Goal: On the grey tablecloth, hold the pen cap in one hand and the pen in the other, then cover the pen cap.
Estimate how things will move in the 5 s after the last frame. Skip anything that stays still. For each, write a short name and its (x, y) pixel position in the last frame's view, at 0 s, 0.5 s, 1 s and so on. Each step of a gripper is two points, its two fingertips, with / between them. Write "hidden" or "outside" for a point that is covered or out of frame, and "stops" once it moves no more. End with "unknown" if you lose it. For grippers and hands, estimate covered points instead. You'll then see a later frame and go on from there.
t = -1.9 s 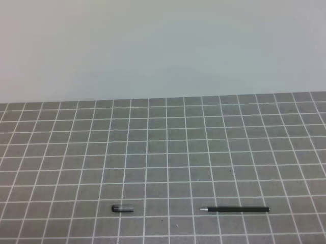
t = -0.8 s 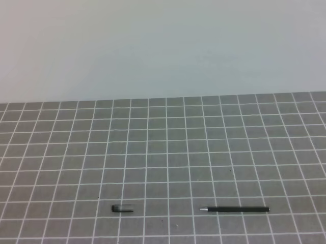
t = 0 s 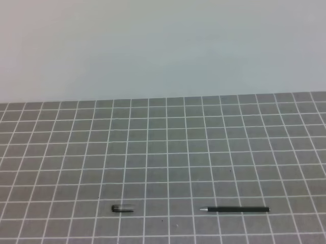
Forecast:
black pen: (235, 209) (235, 209) (235, 209) (235, 209) (235, 209) (238, 206) (246, 198) (255, 190) (244, 190) (235, 193) (235, 192)
left gripper: outside outside (66, 218)/(64, 225) (68, 220)/(66, 227) (70, 223)/(68, 230) (73, 223)/(71, 229) (77, 216)/(75, 224) (80, 209)/(78, 218) (92, 207)/(59, 241) (108, 212)/(86, 232) (113, 207)/(98, 221)
right gripper: outside outside (289, 205)/(318, 225) (282, 205)/(304, 223) (269, 206)/(280, 219) (264, 203)/(269, 213) (273, 196)/(277, 205) (282, 189)/(285, 196) (270, 192)/(273, 199) (260, 197)/(261, 203) (259, 196)/(260, 202)

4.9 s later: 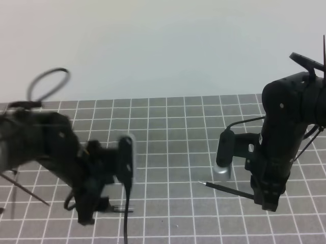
black pen: (235, 192) (235, 192) (234, 193) (233, 194) (224, 200) (209, 216) (174, 233) (146, 242) hidden hidden (114, 241)
clear and black pen cap: (123, 208) (123, 208) (122, 205) (121, 202) hidden (87, 181) (83, 195) (90, 219) (106, 234) (105, 235) (102, 233)
left gripper: (112, 207)/(94, 222) (118, 207)/(117, 218) (118, 203)/(117, 212) (119, 199)/(117, 206) (106, 176)/(104, 181) (86, 171)/(85, 177) (77, 190)/(76, 198) (86, 211)/(85, 221) (103, 224)/(100, 235) stops
right gripper: (259, 196)/(260, 202) (260, 196)/(260, 203) (259, 198)/(259, 205) (258, 200)/(257, 207) (250, 209)/(248, 215) (237, 231)/(235, 235) outside outside outside outside outside

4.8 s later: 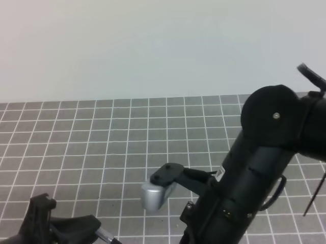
black pen: (114, 241) hidden hidden hidden hidden hidden hidden (175, 184) (185, 169) (192, 185) (197, 187)
clear and black pen cap: (102, 233) hidden hidden hidden hidden hidden hidden (157, 155) (181, 144) (189, 162) (192, 165)
left gripper: (100, 222)/(96, 234) (104, 229)/(101, 238) (109, 236)/(105, 241) (113, 242)/(109, 243) (112, 243)/(109, 243) (112, 243)/(109, 243) (116, 224)/(116, 230) (93, 188)/(97, 196) (68, 173)/(76, 235) (66, 173)/(75, 233) (69, 174)/(77, 235)
right gripper: outside outside outside outside outside outside outside (189, 202)/(185, 206) (190, 187)/(183, 190) (197, 206)/(189, 207) (202, 208)/(191, 210)

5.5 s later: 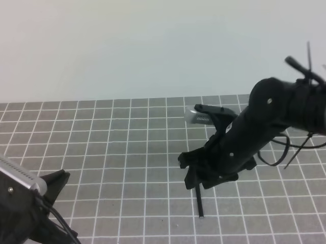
left gripper: (69, 174)/(77, 235) (69, 174)/(77, 235) (69, 174)/(77, 235) (72, 175)/(79, 237) (74, 175)/(80, 237) (75, 175)/(81, 238) (76, 176)/(81, 238) (76, 176)/(81, 238) (76, 176)/(81, 238) (76, 176)/(81, 238) (50, 192)/(49, 243)
right gripper: (207, 186)/(188, 187) (199, 166)/(192, 167) (170, 131)/(173, 141) (239, 107)/(241, 118) outside outside outside outside outside outside outside

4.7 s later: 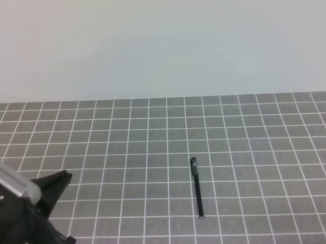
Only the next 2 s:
left gripper: (71, 175)/(75, 240) (36, 203)/(32, 243) outside outside outside

